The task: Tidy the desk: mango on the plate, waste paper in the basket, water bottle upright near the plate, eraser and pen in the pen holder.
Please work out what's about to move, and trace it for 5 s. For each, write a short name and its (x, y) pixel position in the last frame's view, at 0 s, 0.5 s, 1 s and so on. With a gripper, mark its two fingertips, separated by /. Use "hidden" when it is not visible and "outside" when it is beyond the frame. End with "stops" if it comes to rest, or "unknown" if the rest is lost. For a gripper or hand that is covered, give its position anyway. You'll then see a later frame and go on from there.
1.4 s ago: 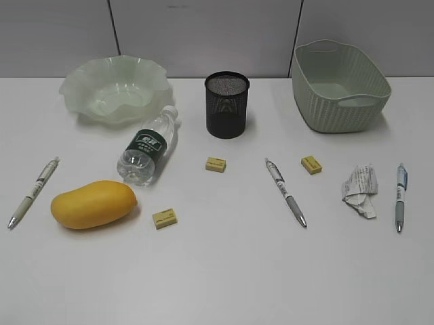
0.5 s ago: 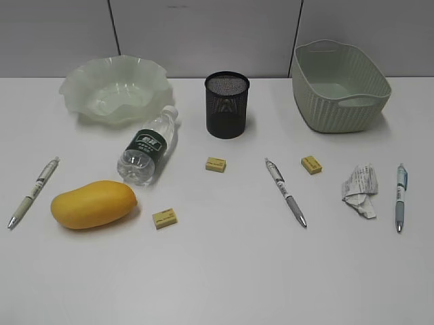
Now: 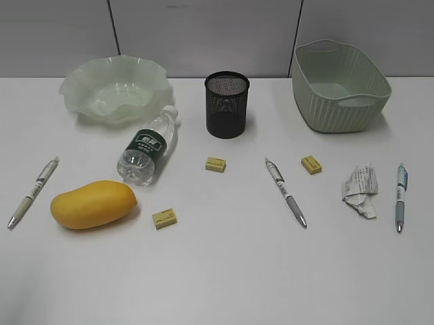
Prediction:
yellow mango: (94, 204) (94, 204) (94, 204) (92, 207) (89, 210) (81, 200) (68, 141) (61, 47) (89, 47) (110, 60) (119, 75)
robot's left gripper: outside outside (31, 165)/(56, 196) (68, 186)/(85, 215) (73, 204)/(88, 232) (65, 213)/(81, 236) (48, 156)/(71, 178) (41, 55)/(74, 70) (75, 60)/(106, 67) (104, 77)/(129, 80) (106, 87)/(131, 89)

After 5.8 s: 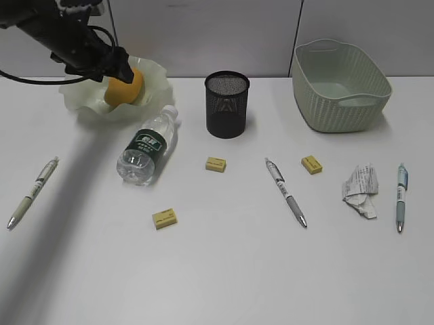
crumpled waste paper: (360, 191) (360, 191) (360, 191) (360, 191) (360, 191) (360, 191) (360, 191) (360, 191) (362, 188) (365, 182) (368, 177)
robot's left gripper: (103, 77)/(130, 78) (86, 88)/(114, 85) (41, 116)/(75, 112) outside/(13, 179) outside outside outside outside stops
robot's right gripper: outside outside outside outside outside outside outside (409, 126)/outside (353, 162)/(386, 166) (347, 177)/(379, 181) (359, 181)/(363, 181)

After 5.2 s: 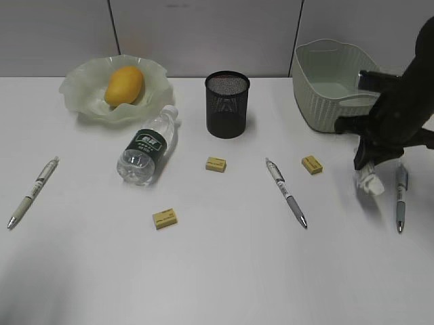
crumpled waste paper: (369, 175) (367, 60) (361, 21) (337, 80) (331, 93) (328, 101) stops
robot's right gripper: (360, 168)/(363, 169) (359, 39)/(362, 40) outside/(360, 0) (326, 62)/(349, 62) (328, 62)/(358, 62) (357, 86)/(393, 85) (372, 72)/(410, 72) outside outside outside outside

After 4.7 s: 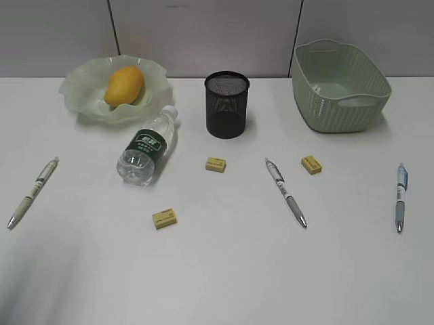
clear water bottle with green label: (147, 146) (147, 146) (147, 146) (147, 146) (147, 146) (147, 146) (148, 135) (149, 123) (146, 92) (117, 71) (79, 63)
robot's left gripper: outside outside (67, 90)/(97, 97) (107, 108)/(135, 112) (132, 115)/(164, 122) (130, 135)/(161, 143) (134, 147)/(163, 154) (138, 143)/(163, 149) (135, 95)/(162, 99) (109, 61)/(141, 66) (65, 75)/(100, 77)

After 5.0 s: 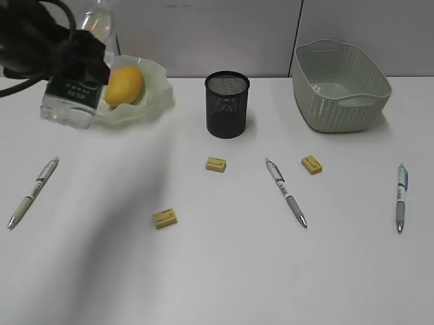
clear water bottle with green label: (81, 64) (64, 53) (49, 60) (66, 71) (71, 108) (80, 113) (82, 114) (82, 115) (81, 118) stops
robot's left gripper: (68, 74)/(103, 76) (57, 68)/(89, 67) (41, 72)/(71, 70) (63, 82)/(90, 80) (65, 120)/(92, 119) (75, 124)/(100, 124) (77, 123)/(102, 124) (77, 123)/(102, 124) (73, 128)/(100, 128) (72, 130)/(102, 130) (70, 137)/(101, 137)

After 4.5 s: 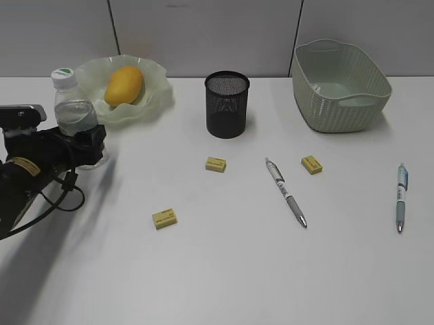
robot's left gripper: (72, 131)/(102, 131) (69, 138)/(101, 138) (54, 146)/(89, 149) outside/(21, 170) outside outside outside stops
robot's right gripper: outside outside outside outside outside outside outside outside outside outside (411, 169)/outside

